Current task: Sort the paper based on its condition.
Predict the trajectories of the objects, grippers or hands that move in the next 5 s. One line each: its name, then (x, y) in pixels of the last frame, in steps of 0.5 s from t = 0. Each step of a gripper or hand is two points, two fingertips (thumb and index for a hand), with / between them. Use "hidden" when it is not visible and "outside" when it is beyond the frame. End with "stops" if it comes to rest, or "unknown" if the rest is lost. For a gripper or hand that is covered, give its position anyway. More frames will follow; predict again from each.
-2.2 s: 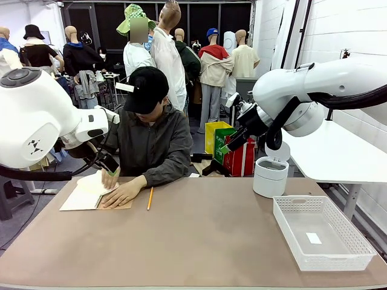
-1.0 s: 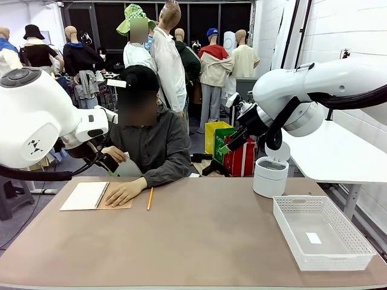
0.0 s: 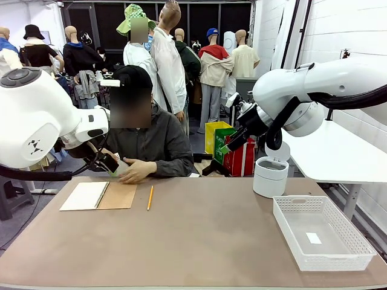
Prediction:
white sheet of notebook paper: (120, 167) (124, 161) (130, 157) (152, 167) (177, 169) (188, 171) (193, 171) (194, 171) stops
hand on the left: (118, 159)/(117, 164) (119, 152)/(118, 157) (114, 151)/(114, 157) (94, 184)/(90, 187) (92, 191)/(90, 196) (93, 191)/(92, 197) (94, 193)/(92, 199) (95, 194)/(93, 199) stops
hand on the right: (123, 159)/(118, 176) (135, 164)/(133, 168) (143, 163)/(138, 166) (167, 169)/(161, 173) (182, 168)/(178, 173) (190, 169)/(184, 175) (193, 170)/(186, 177) (194, 170)/(186, 177) stops
robot's right gripper: (231, 140)/(222, 151) (231, 140)/(222, 151) (231, 140)/(222, 151) (231, 140)/(222, 151) (231, 140)/(222, 151) (233, 146)/(223, 152) (233, 157)/(223, 155) (232, 157)/(222, 154) (235, 154)/(223, 140) (230, 164)/(222, 142) (222, 183)/(218, 158)

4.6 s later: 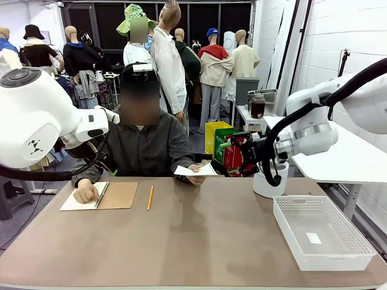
white sheet of notebook paper: (196, 170) (197, 172) (198, 173) (199, 173) (200, 174) (200, 174) (200, 174) (198, 173) (198, 175) (230, 173) (261, 181)
hand on the right: (195, 170)/(186, 176) (197, 172)/(188, 178) (197, 172)/(189, 179) (198, 172)/(190, 179) (198, 173)/(190, 180) (198, 173)/(190, 180) (198, 173)/(190, 180) (198, 173)/(190, 180) (189, 169)/(187, 179) (165, 177)/(169, 187) (152, 187)/(158, 193)
robot's right gripper: (228, 169)/(221, 147) (222, 185)/(219, 160) (223, 185)/(219, 160) (220, 193)/(216, 168) (216, 182)/(214, 166) (217, 181)/(216, 164) (215, 180)/(214, 169) (213, 176)/(213, 174) (212, 177)/(212, 176) (239, 167)/(239, 167) (276, 173)/(276, 173)

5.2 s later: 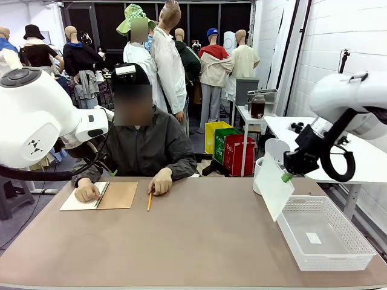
white sheet of notebook paper: (274, 187) (293, 200) (301, 207) (303, 212) (300, 216) (300, 222) (303, 226) (307, 231) (309, 233) stops
orange pencil: (150, 199) (131, 182) (103, 179) (83, 180) (68, 183) (67, 185) (68, 187) (69, 189) (69, 190) stops
hand on the left: (99, 195)/(97, 199) (113, 184)/(106, 185) (101, 179)/(97, 184) (90, 180)/(88, 187) (81, 184)/(79, 192) (78, 185)/(80, 192) (76, 187)/(83, 193) (77, 191)/(83, 194) (78, 193)/(84, 196) (78, 194)/(83, 197) (78, 194)/(82, 198)
hand on the right: (149, 192)/(155, 195) (132, 175)/(137, 182) (123, 175)/(122, 180) (120, 176)/(116, 180) stops
robot's right gripper: (285, 182)/(285, 182) (303, 195)/(303, 195) (315, 201)/(315, 201) (314, 206)/(314, 206) (309, 207)/(309, 207) (310, 217)/(310, 217) (315, 226)/(310, 224) (327, 227)/(307, 219) (341, 215)/(312, 206) (340, 211)/(311, 202) (340, 211)/(311, 202)

